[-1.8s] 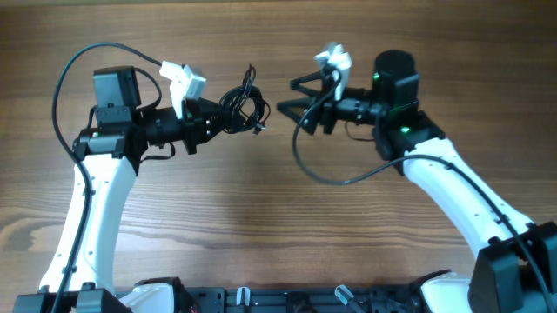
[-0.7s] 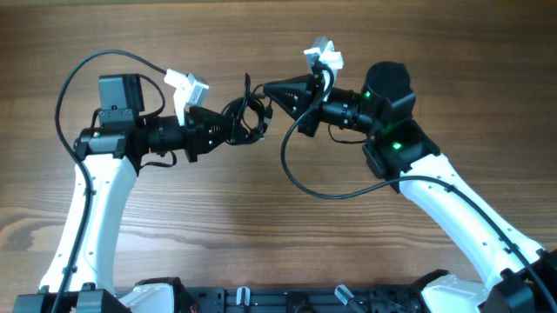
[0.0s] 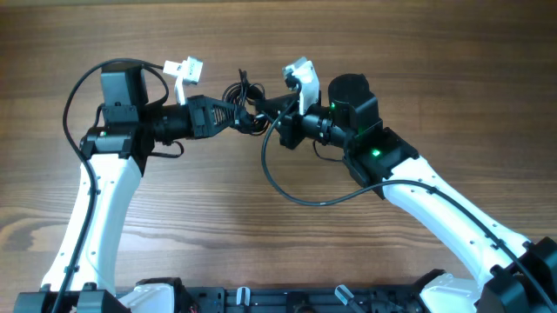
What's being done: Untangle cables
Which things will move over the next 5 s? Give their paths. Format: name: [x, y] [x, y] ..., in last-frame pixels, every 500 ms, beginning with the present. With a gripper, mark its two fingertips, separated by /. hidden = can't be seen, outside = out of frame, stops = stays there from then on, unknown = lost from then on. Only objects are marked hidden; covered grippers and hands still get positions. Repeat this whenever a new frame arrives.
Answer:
thin black USB cable: [245, 103] [267, 116] [267, 116] [264, 115] [259, 120] [261, 137] [273, 152] [275, 172] [268, 196] [266, 205] [269, 198]
long coiled black cable: [246, 109] [262, 119] [261, 119] [259, 118] [258, 125] [260, 143] [268, 153] [264, 174] [255, 200] [254, 209] [258, 200]
robot's left gripper: [244, 111]/[244, 111] [258, 119]/[258, 119] [257, 118]/[257, 118] [257, 119]/[257, 119] [250, 117]/[250, 117] [251, 148]/[252, 148] [259, 156]/[259, 156] [258, 156]/[258, 156] [236, 139]/[261, 153] [216, 208]/[243, 200] [250, 212]/[251, 212]
robot's right gripper: [258, 106]/[258, 106] [266, 129]/[282, 113] [281, 128]/[288, 123] [254, 119]/[254, 119] [301, 108]/[327, 106] [285, 114]/[297, 112] [332, 154]/[334, 154] [314, 126]/[347, 130] [296, 118]/[320, 113] [297, 126]/[322, 123] [301, 130]/[328, 129]

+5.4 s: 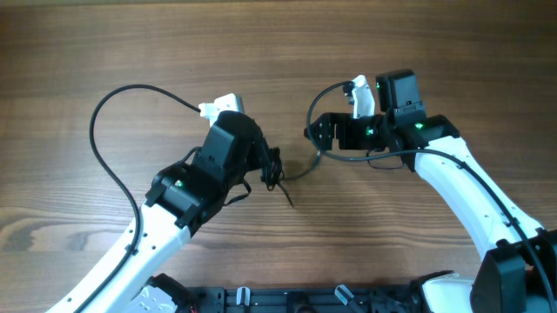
thin black USB cable: [275, 171] [257, 136] [237, 120] [251, 126] [248, 134] [260, 134] [262, 130] [265, 139] [274, 140] [279, 138] [299, 104]
long coiled black cable: [268, 166] [255, 133] [240, 119] [250, 116] [248, 125] [260, 127] [264, 124] [267, 134] [275, 136] [284, 132] [312, 105]
robot's left gripper: [257, 135]/[257, 135] [249, 96]/[249, 96] [222, 104]/[222, 104] [242, 113]/[244, 112] [180, 139]/[210, 126] [246, 116]/[247, 116] [223, 151]/[236, 144] [232, 134]/[242, 125] [249, 149]/[254, 144] [253, 169]/[255, 168] [258, 136]/[274, 125]
robot's right gripper: [306, 133]/[337, 133] [288, 137]/[307, 129] [252, 124]/[253, 123] [257, 126]/[257, 125] [258, 131]/[259, 130] [261, 142]/[261, 141] [272, 121]/[272, 120] [272, 130]/[272, 130] [272, 131]/[272, 130] [276, 118]/[276, 117] [320, 92]/[320, 91]

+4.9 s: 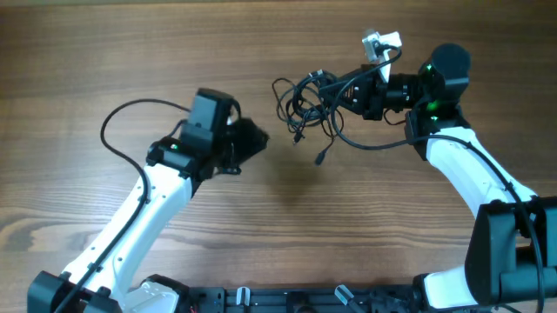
thin black USB cable: [299, 104] [299, 104] [306, 103] [307, 108] [307, 116] [307, 123] [301, 117] [294, 107] [311, 127] [307, 143] [309, 139]
long coiled black cable: [312, 105] [312, 105] [316, 104] [320, 103] [324, 102] [327, 101] [325, 100] [320, 99] [326, 136] [319, 151] [311, 144]
robot's left gripper: [251, 147]/[266, 136] [269, 133]/[285, 124] [277, 130]/[295, 123] [281, 160]/[296, 154] [237, 169]/[256, 153] [293, 118]/[306, 119] [286, 105]/[299, 116] [258, 105]/[267, 85] [266, 118]/[275, 91] [323, 151]/[341, 160] [322, 145]/[322, 145]
robot's right gripper: [320, 91]/[320, 90] [320, 92]/[320, 91] [320, 92]/[320, 91] [323, 88]/[323, 88] [343, 76]/[343, 75] [334, 92]/[334, 91] [335, 93]/[335, 93] [328, 73]/[328, 75] [352, 103]/[352, 104] [340, 141]/[341, 143] [336, 130]/[342, 145]

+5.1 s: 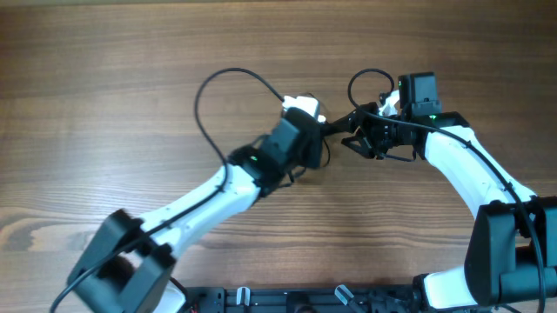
thin black USB cable: [310, 137] [271, 105] [290, 106] [261, 128] [237, 150] [227, 156] [227, 156] [229, 155] [232, 153] [237, 172] [237, 182]
long coiled black cable: [309, 142] [273, 102] [292, 103] [274, 115] [259, 138] [254, 142] [254, 142] [256, 142] [258, 142] [261, 153] [261, 155]
robot's left gripper: [315, 136]/[315, 136] [264, 104]/[264, 104] [276, 105]/[276, 105] [244, 128]/[244, 128] [212, 159]/[240, 130] [214, 153]/[237, 131] [214, 135]/[241, 142] [227, 157]/[227, 157] [231, 135]/[231, 135] [246, 177]/[257, 183] [221, 162]/[240, 160]
robot's right gripper: [334, 126]/[343, 141] [325, 126]/[346, 134] [291, 118]/[299, 110] [319, 109]/[319, 109] [333, 111]/[363, 125] [336, 110]/[366, 123] [336, 111]/[366, 124] [333, 115]/[362, 128] [284, 122]/[303, 123] [312, 102]/[343, 116] [314, 108]/[346, 123]

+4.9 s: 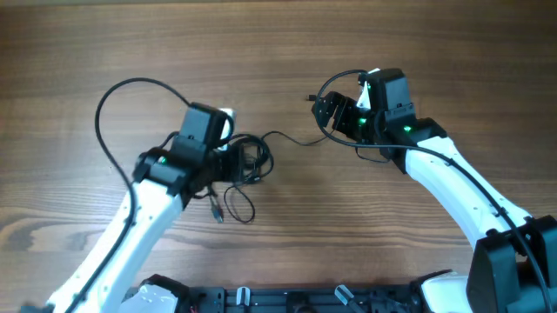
thin black USB cable: [237, 182] [237, 182] [238, 177] [247, 121] [245, 126] [237, 123] [221, 124] [189, 146] [191, 156] [192, 162] [187, 153]
long coiled black cable: [261, 155] [261, 155] [265, 152] [265, 108] [260, 116] [280, 116] [328, 121] [339, 144] [340, 155] [342, 162] [344, 151]
robot's left gripper: [224, 159]/[244, 160] [242, 159]/[255, 156] [263, 161]/[268, 160] [251, 105]/[251, 105] [243, 102]/[243, 102] [192, 125]/[192, 125] [120, 130]/[120, 130] [78, 137]/[79, 137] [128, 115]/[128, 115] [131, 118]/[131, 118] [132, 121]/[132, 121]
robot's right gripper: [314, 108]/[346, 123] [314, 108]/[346, 123] [314, 109]/[346, 124] [311, 116]/[338, 127] [274, 120]/[289, 126] [327, 96]/[327, 96] [430, 105]/[430, 105] [469, 112]/[469, 113] [358, 105]/[383, 121] [270, 172]/[291, 152] [264, 194]/[275, 180]

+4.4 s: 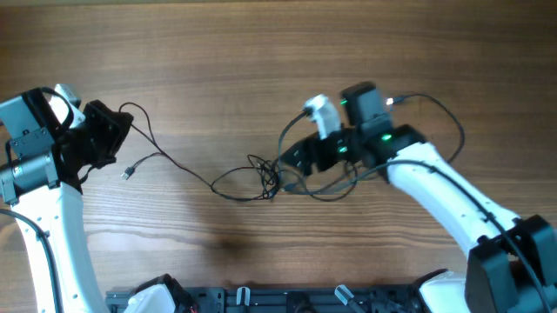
thin black USB cable: [193, 163] [188, 155] [183, 147] [178, 138] [167, 159] [157, 179] [198, 166] [230, 153] [227, 152] [221, 149] [216, 146]
long coiled black cable: [341, 164] [343, 153] [346, 142] [348, 130] [373, 128] [398, 126] [400, 126] [400, 126] [402, 123] stops
robot's left gripper: [131, 117]/[131, 117] [131, 119]/[132, 119] [133, 122]/[133, 122] [132, 131]/[132, 131] [75, 152]/[75, 152] [52, 168]/[52, 168] [169, 85]/[169, 85] [192, 81]/[192, 81] [196, 88]/[196, 88] [194, 83]/[194, 83] [178, 79]/[178, 79]
robot's right gripper: [282, 160]/[304, 145] [265, 195]/[274, 183] [253, 183]/[265, 171] [336, 78]/[336, 78] [509, 80]/[509, 81] [542, 110]/[543, 110] [360, 79]/[395, 86] [312, 106]/[323, 77] [249, 151]/[244, 109] [221, 155]/[219, 113] [237, 153]/[247, 120]

